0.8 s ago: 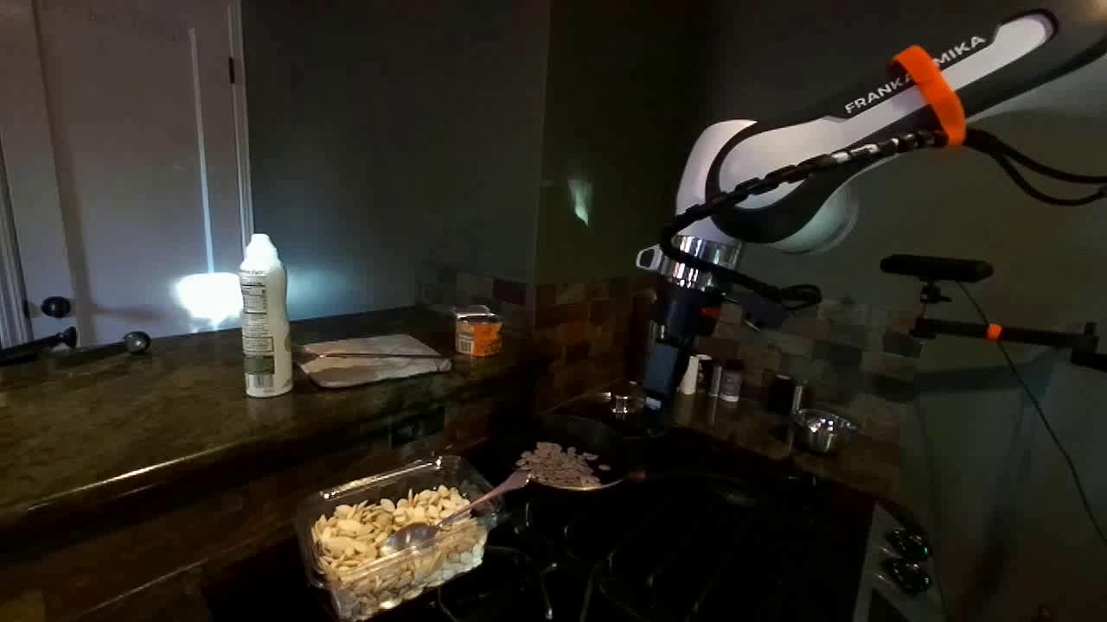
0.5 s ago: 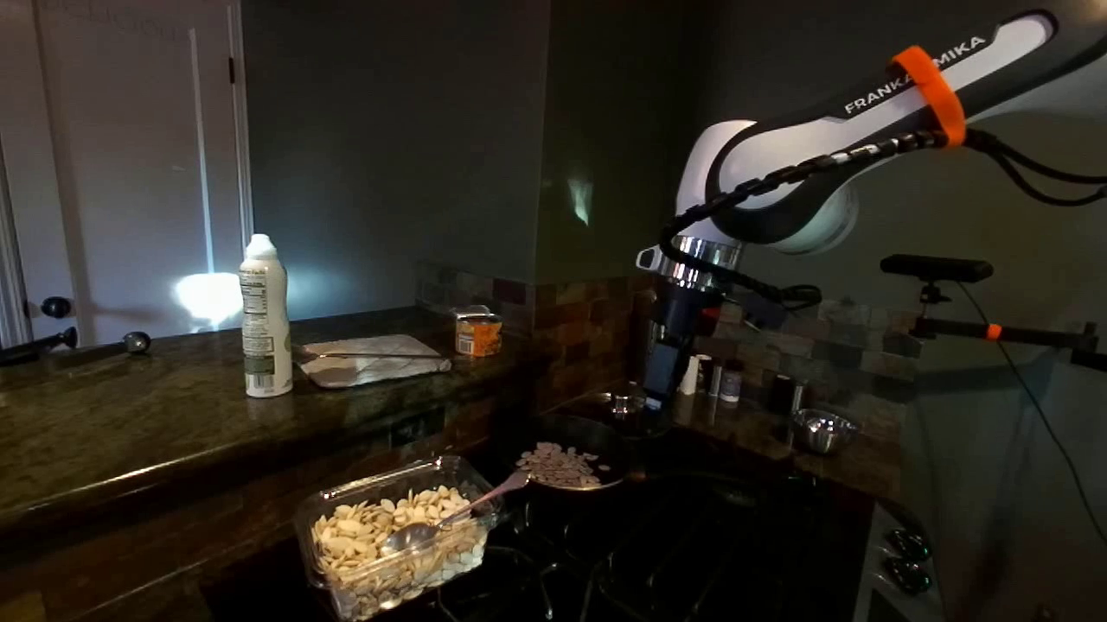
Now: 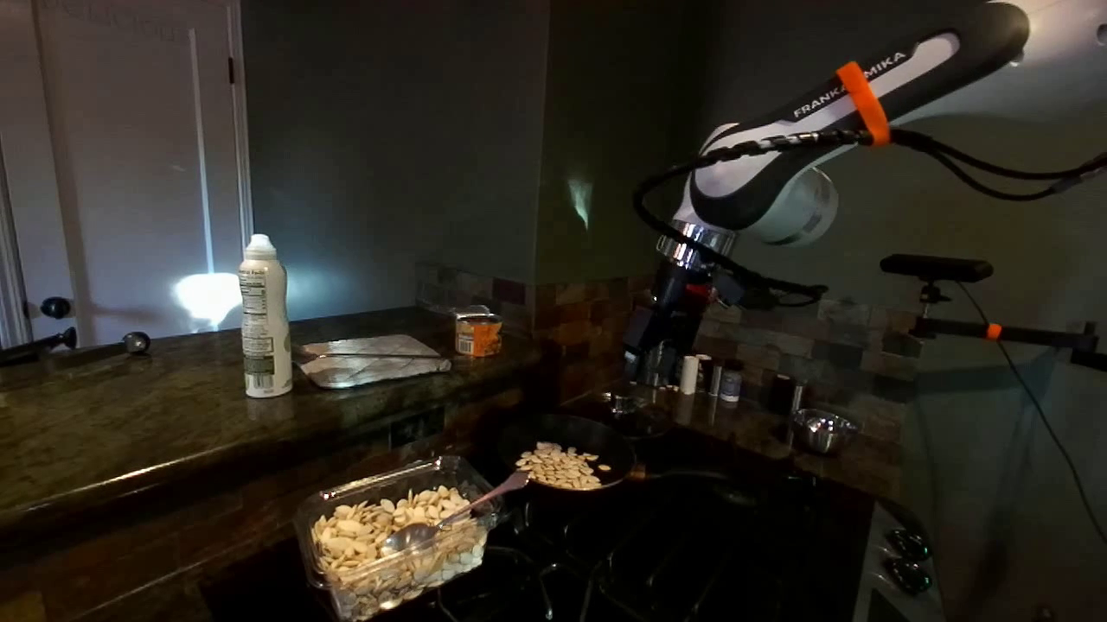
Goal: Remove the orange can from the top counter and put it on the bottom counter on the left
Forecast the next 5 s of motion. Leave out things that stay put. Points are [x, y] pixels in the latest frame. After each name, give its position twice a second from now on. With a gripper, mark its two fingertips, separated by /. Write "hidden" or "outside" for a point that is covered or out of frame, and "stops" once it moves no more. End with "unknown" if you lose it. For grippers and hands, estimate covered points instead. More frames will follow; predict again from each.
gripper: [662, 378]/[631, 382] [624, 319]/[583, 307] [571, 309]/[528, 292] [558, 313]/[513, 293] [537, 327]/[502, 311] [523, 317]/[494, 303] [509, 319]/[488, 309] [511, 326]/[485, 314] [509, 330]/[485, 319] [498, 330]/[492, 327] [498, 323]/[493, 321]

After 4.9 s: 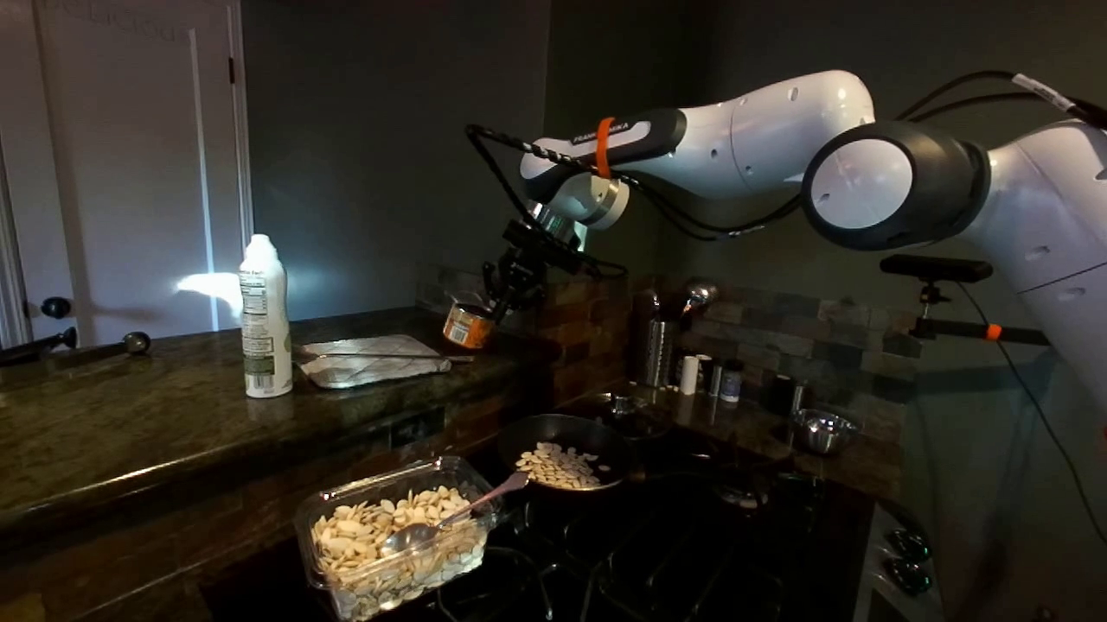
orange can: [469, 325] [451, 303] [422, 293] [352, 320] [254, 365] [173, 426] [92, 486] [38, 554] [45, 620] hidden hidden
gripper: [498, 326]/[493, 323] [493, 296]/[488, 294] [462, 284]/[456, 282] [399, 305]/[392, 304] [309, 341]/[297, 341] [211, 400]/[197, 399] [215, 421]/[200, 421] [116, 501]/[95, 506] [132, 603]/[113, 611] outside outside

